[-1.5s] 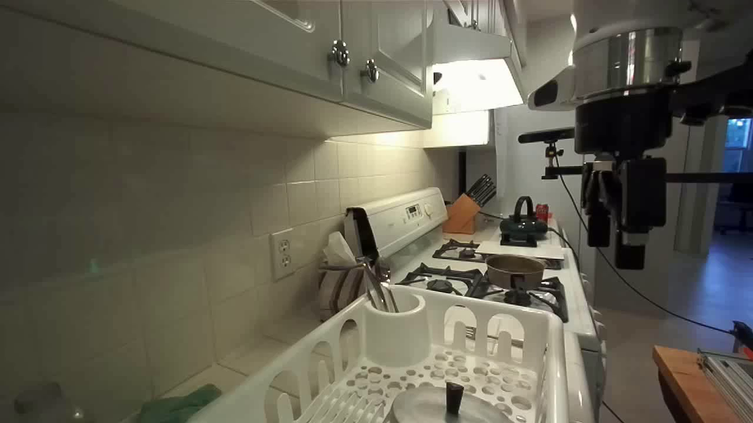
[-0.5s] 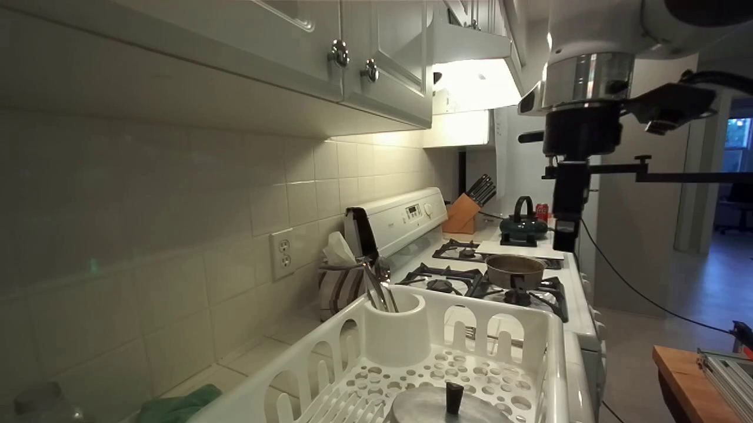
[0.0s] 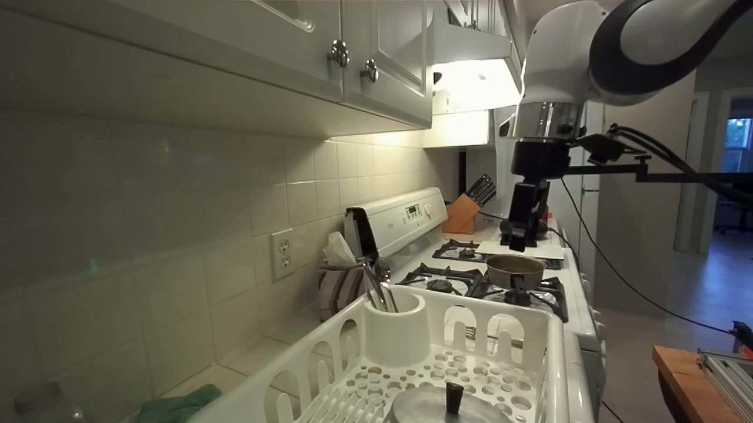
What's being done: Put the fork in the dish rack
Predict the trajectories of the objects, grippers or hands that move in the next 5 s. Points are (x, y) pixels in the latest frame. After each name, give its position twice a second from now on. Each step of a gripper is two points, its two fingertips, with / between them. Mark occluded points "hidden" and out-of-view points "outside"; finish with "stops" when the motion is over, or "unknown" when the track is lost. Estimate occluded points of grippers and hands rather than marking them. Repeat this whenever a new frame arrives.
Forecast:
gripper: (528, 239)/(517, 249) (527, 242)/(515, 254) (515, 259)/(497, 269) (510, 273)/(489, 283) (502, 273)/(483, 285) (501, 294)/(479, 304) (495, 309)/(470, 317) (493, 313)/(470, 323) (492, 311)/(470, 322) (484, 312)/(462, 321) (492, 314)/(472, 324)

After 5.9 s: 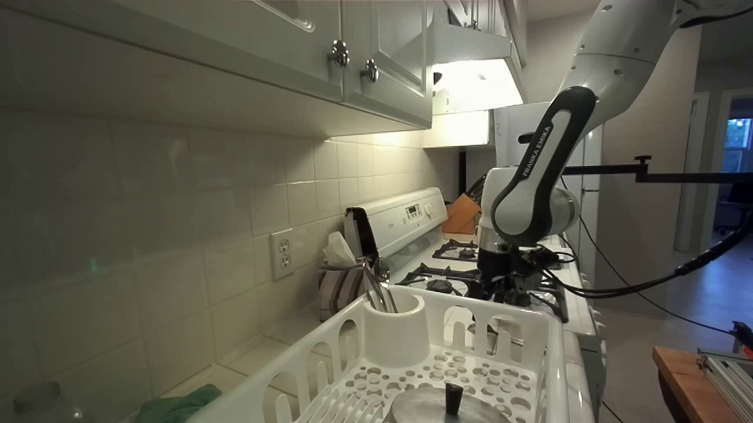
silver fork: (498, 336) (510, 336) stops
gripper: (498, 309)/(479, 321) (488, 314)/(470, 328) (491, 313)/(472, 328) (515, 309)/(490, 320) (542, 313)/(508, 320) (535, 312)/(501, 316) (531, 318)/(495, 319) (526, 320)/(492, 320) (522, 328)/(488, 327) (520, 329)/(489, 328) (502, 327)/(488, 327)

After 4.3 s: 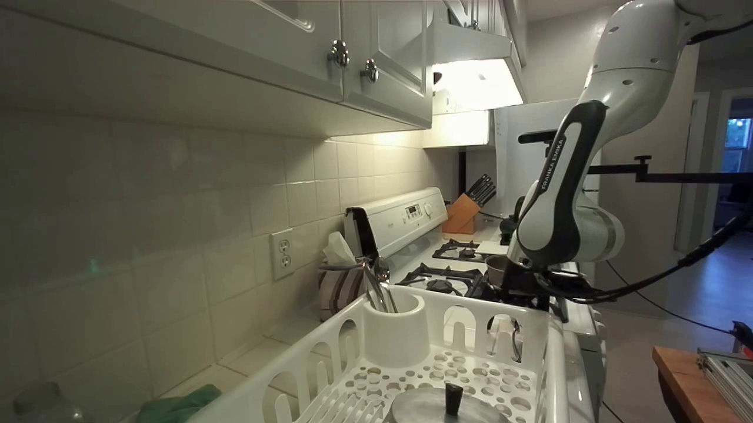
silver fork: (515, 341) (512, 340) (508, 339) (508, 316) (500, 283) (466, 264) (427, 247) (409, 248) (394, 251) (392, 260) (390, 268)
gripper: (522, 329)/(489, 328) (511, 328)/(489, 327) (493, 324)/(490, 324) (486, 298)/(485, 298) (492, 263)/(491, 263) (451, 242)/(450, 242) (412, 217)/(411, 218) (386, 208)/(384, 208) (381, 221)/(380, 221) (378, 228)/(376, 229) (376, 234)/(375, 234)

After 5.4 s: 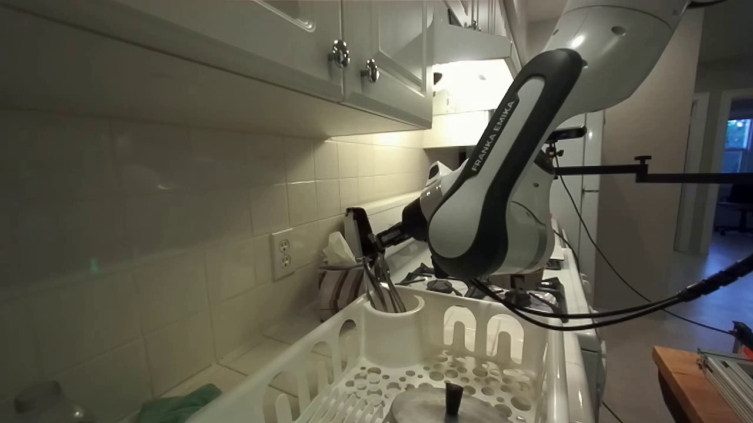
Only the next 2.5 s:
gripper: (376, 247)/(375, 248) (379, 261)/(371, 266) (385, 263)/(363, 275) (427, 272)/(408, 282) (460, 277)/(446, 291) (454, 242)/(438, 249)

